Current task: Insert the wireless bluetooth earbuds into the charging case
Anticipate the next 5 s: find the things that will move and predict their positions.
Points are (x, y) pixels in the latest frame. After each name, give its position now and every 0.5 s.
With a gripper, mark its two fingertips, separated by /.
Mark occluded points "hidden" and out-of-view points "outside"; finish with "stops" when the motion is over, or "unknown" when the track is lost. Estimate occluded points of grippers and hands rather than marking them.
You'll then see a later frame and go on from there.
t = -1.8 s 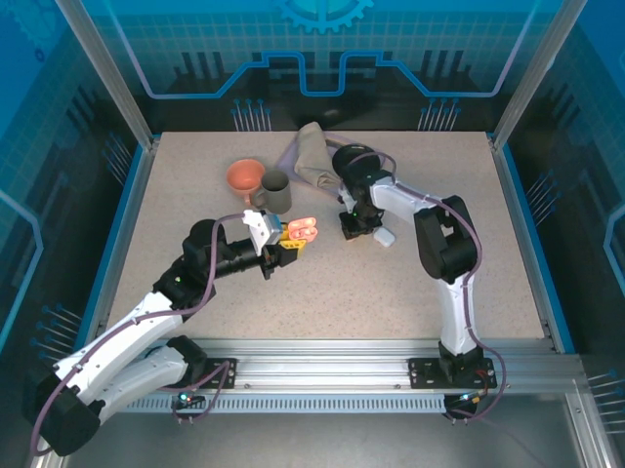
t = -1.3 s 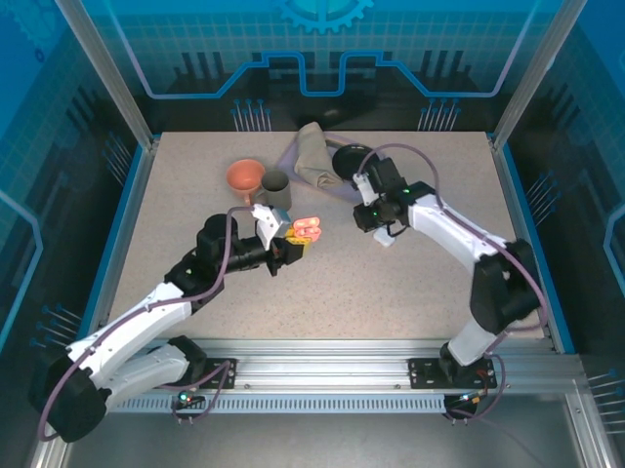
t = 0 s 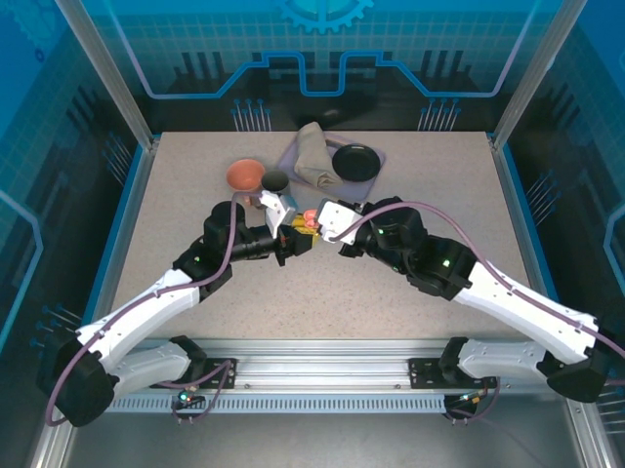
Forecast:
robot's right gripper: (329, 215)/(332, 208) (329, 213)/(331, 205) (326, 216)/(327, 208) (325, 221)/(327, 212) (325, 224)/(327, 215) (323, 225)/(325, 216) (321, 227)/(324, 216) (318, 231)/(322, 213) (331, 212)/(344, 183) (343, 197)/(360, 181) (337, 222)/(347, 207)

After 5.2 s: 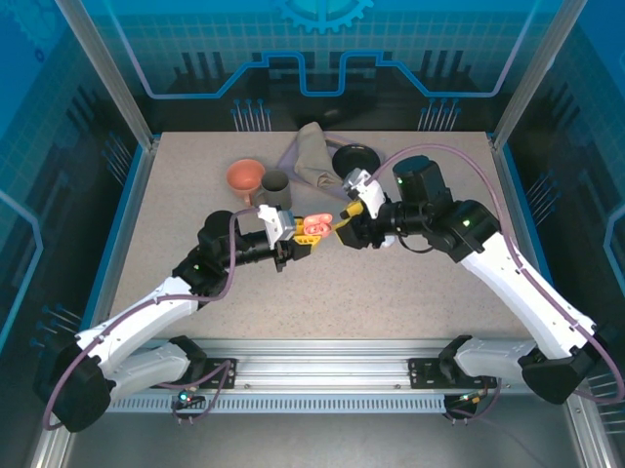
robot's right gripper: (335, 230)/(343, 216) (325, 228)/(334, 215) (323, 230)/(334, 216) (324, 230)/(339, 212) (329, 221)/(345, 207) (327, 226)/(343, 212) (329, 223)/(345, 210) (328, 216)/(339, 203) (319, 227)/(324, 217) (320, 228)/(325, 218) (325, 229)/(329, 218)

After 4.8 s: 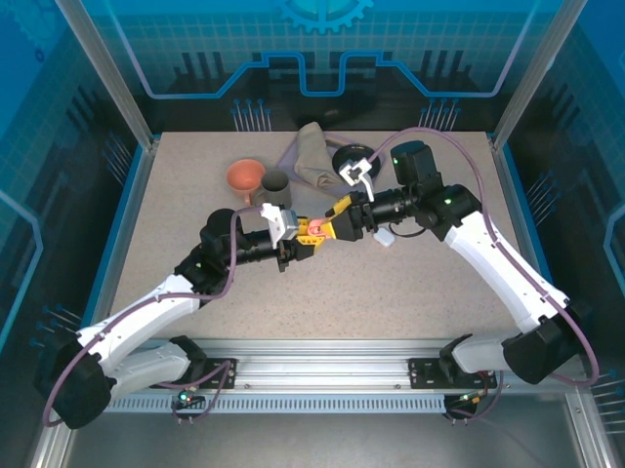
pink charging case: (320, 227) (322, 230) (323, 235) (325, 236) (326, 236) (327, 238) (331, 242) (331, 261) (331, 266) stops
robot's left gripper: (321, 229)/(324, 237) (322, 230)/(324, 237) (323, 234)/(325, 242) (324, 235)/(326, 243) (326, 235)/(328, 243) (326, 234)/(328, 248) (308, 221)/(318, 255) (286, 206)/(308, 245) (286, 207)/(307, 245) (281, 205)/(306, 241) (244, 188)/(278, 209)
robot's right gripper: (323, 228)/(327, 217) (338, 235)/(345, 215) (342, 250)/(342, 225) (333, 252)/(332, 234) (330, 245)/(329, 233) (332, 244)/(331, 236) (338, 244)/(339, 238) (333, 263)/(336, 261) (330, 268)/(334, 267) (330, 269)/(341, 266) (358, 239)/(377, 231)

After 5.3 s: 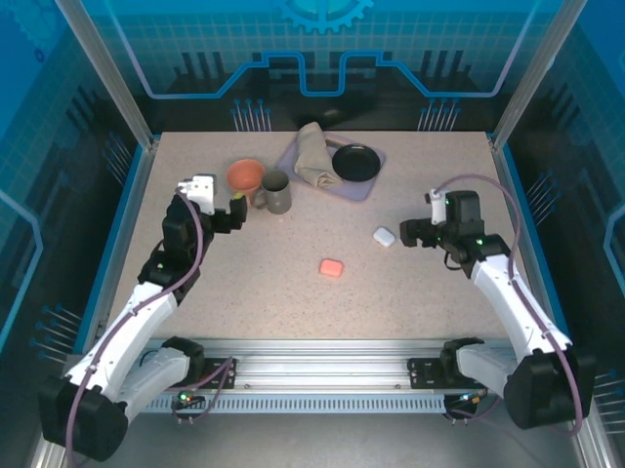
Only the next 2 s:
robot's left gripper: (198, 192)/(237, 194) (184, 229)/(220, 224) (199, 223)/(233, 224) (210, 223)/(242, 228) (216, 219)/(248, 225)
robot's right gripper: (407, 227)/(442, 223) (429, 239)/(462, 244) (411, 222)/(443, 221) (404, 221)/(437, 217) (404, 221)/(436, 216)

